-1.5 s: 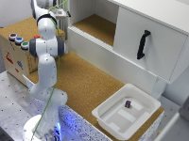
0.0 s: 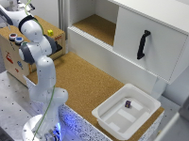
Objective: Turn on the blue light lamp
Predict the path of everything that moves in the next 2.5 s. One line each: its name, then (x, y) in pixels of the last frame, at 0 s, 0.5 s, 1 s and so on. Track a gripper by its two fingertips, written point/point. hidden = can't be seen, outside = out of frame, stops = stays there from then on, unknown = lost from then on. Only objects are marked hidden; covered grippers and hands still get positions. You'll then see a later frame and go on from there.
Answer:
gripper: (18, 22)/(9, 25) (17, 25)/(15, 26) (16, 30)/(16, 30) (18, 34)/(18, 34) (18, 32)/(18, 32) (20, 19)/(19, 20)

